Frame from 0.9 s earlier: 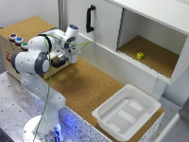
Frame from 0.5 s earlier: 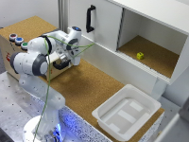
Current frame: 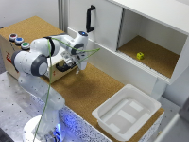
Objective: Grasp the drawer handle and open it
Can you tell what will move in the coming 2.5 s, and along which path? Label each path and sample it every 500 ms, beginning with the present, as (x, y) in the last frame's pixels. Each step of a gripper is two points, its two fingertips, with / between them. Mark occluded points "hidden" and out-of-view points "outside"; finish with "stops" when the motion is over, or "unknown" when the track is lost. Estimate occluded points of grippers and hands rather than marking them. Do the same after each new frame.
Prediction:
gripper: (79, 69)/(75, 64) (80, 69)/(76, 62) (81, 64)/(74, 58) (79, 58)/(72, 52) (80, 52)/(73, 45) (86, 53)/(80, 46)

